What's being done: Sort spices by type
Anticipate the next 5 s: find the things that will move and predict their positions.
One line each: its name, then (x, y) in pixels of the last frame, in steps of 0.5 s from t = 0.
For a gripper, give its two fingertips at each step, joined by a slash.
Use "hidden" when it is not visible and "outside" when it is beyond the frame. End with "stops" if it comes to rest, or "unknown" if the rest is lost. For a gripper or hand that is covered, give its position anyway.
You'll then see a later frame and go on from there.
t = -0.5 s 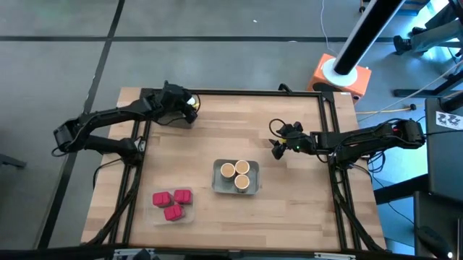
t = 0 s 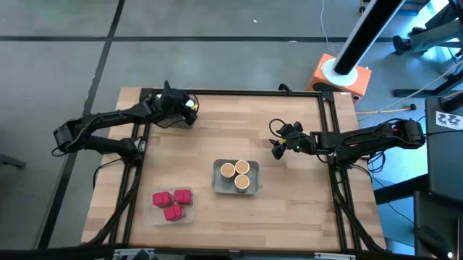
robot's left gripper: (189, 100)/(195, 106) (188, 106)/(194, 111) (187, 103)/(194, 110) (193, 103)/(198, 112) (201, 119)/(202, 123) (197, 123)/(197, 126) (196, 123)/(197, 126) (196, 123)/(197, 126) (194, 127)/(194, 130) (188, 132)/(189, 135) (185, 142)/(185, 144)
robot's right gripper: (269, 139)/(276, 132) (269, 139)/(276, 131) (269, 139)/(276, 132) (264, 139)/(271, 132) (260, 139)/(261, 135) (276, 132)/(276, 131) (283, 139)/(283, 139) stops

